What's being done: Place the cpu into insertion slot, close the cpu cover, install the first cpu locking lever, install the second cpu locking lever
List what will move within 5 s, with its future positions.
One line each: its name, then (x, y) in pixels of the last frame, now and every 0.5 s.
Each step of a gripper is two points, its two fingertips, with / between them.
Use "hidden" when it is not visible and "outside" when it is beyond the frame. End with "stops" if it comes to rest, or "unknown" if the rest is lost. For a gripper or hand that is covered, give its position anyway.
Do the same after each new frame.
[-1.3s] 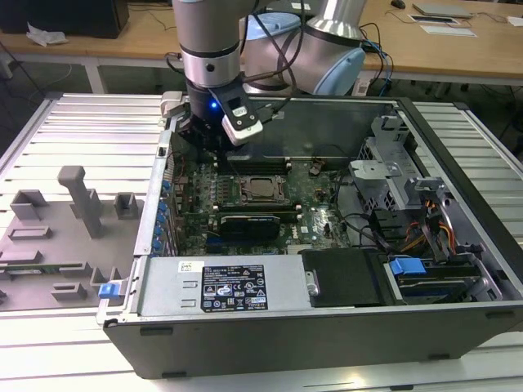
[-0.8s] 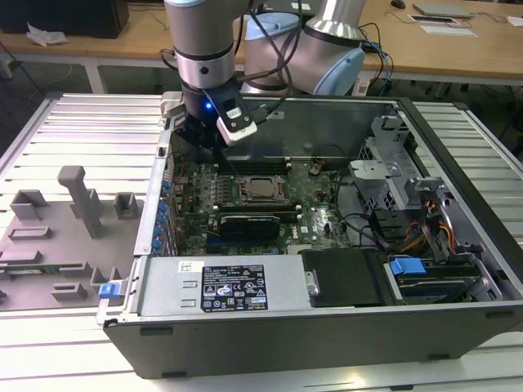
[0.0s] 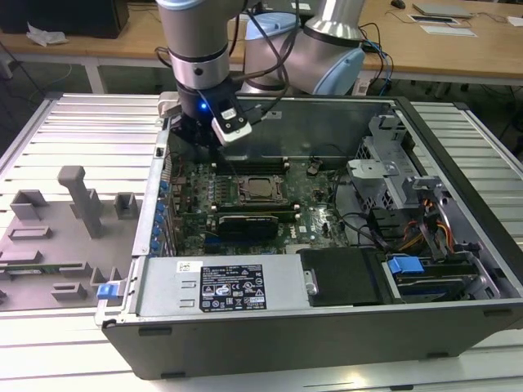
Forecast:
first metal CPU locking lever: (229, 164) (235, 165) (242, 167) (248, 168) (255, 169) stops
gripper: (216, 159)/(216, 159) (223, 159)/(223, 159) (235, 159)/(235, 159) (248, 159)/(247, 159) (249, 159)/(248, 159) (258, 162)/(258, 162) stops

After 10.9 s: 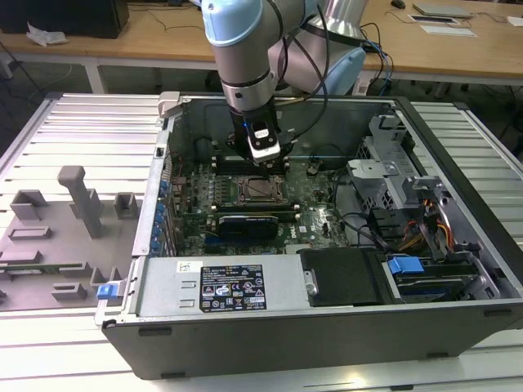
gripper: (267, 174)/(266, 174) (267, 174)/(266, 174) (267, 173)/(266, 173) (267, 169)/(267, 169) (268, 163)/(268, 163) (269, 161)/(269, 161) (262, 163)/(262, 163) (262, 164)/(262, 164) (262, 168)/(262, 168) (263, 172)/(262, 172) (263, 174)/(263, 174)

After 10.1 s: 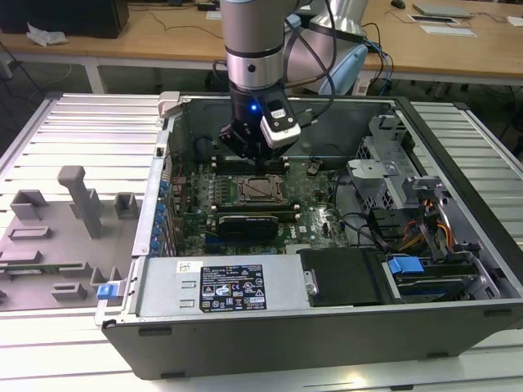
gripper: (261, 174)/(261, 174) (262, 174)/(261, 174) (262, 176)/(262, 176) (262, 178)/(262, 178) (261, 180)/(261, 180) (261, 185)/(260, 185) (260, 188)/(259, 188) (257, 192)/(257, 192) (254, 194)/(254, 194) (250, 196)/(249, 196) (247, 198)/(246, 198)

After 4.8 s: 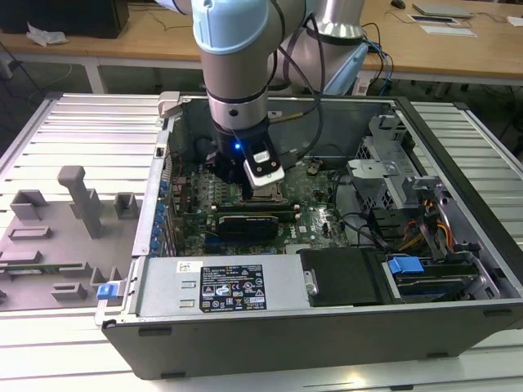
gripper: (248, 197)/(248, 197) (244, 201)/(244, 201) (242, 202)/(242, 202) (241, 201)/(241, 201) (240, 201)/(240, 201) (240, 200)/(240, 200) (241, 188)/(241, 188) (241, 181)/(241, 181) (242, 180)/(242, 180) (246, 182)/(246, 182) (251, 187)/(250, 187)

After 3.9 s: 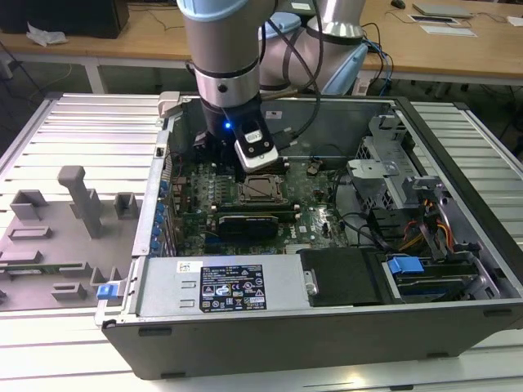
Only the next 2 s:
gripper: (242, 179)/(241, 179) (245, 181)/(245, 181) (250, 186)/(250, 186) (251, 190)/(251, 190) (251, 192)/(250, 192)

